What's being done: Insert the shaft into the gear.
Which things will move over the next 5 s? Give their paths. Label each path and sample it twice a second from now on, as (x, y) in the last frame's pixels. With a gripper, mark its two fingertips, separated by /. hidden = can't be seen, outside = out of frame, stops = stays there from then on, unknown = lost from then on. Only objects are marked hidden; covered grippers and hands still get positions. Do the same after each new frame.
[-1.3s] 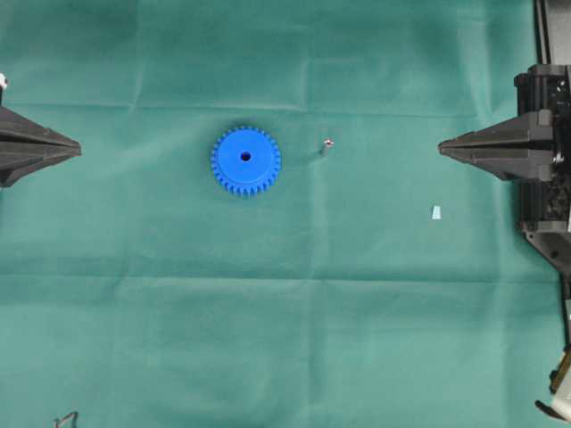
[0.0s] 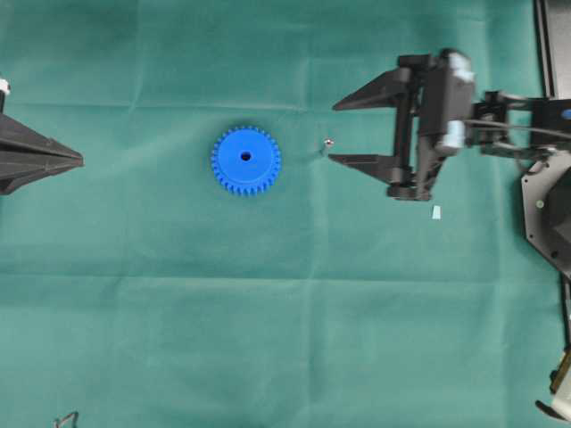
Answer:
small metal shaft: (327, 147) (327, 147) (327, 147) (327, 147) (325, 143) (303, 140) (277, 138) (241, 141) (243, 152) stops
robot's right gripper: (331, 163)/(338, 106) (317, 167)/(327, 119) (319, 171)/(330, 127) (325, 154)/(327, 145) (321, 149)/(323, 140) (325, 139)/(327, 130) (263, 147)/(265, 137) (237, 149)/(239, 139) (239, 162)/(241, 152) stops

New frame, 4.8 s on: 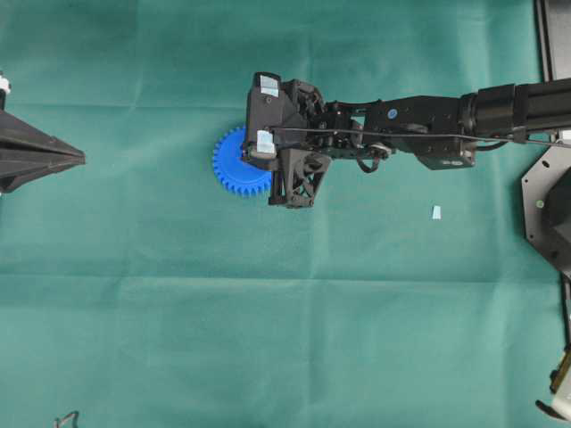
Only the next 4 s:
robot's right gripper: (242, 163)/(244, 153) (242, 165)/(244, 155) (239, 182)/(247, 137) (238, 182)/(247, 130) (247, 154)/(255, 92) (314, 142)/(321, 74) (389, 149)/(394, 79) (397, 151)/(402, 83) (396, 152)/(401, 83)

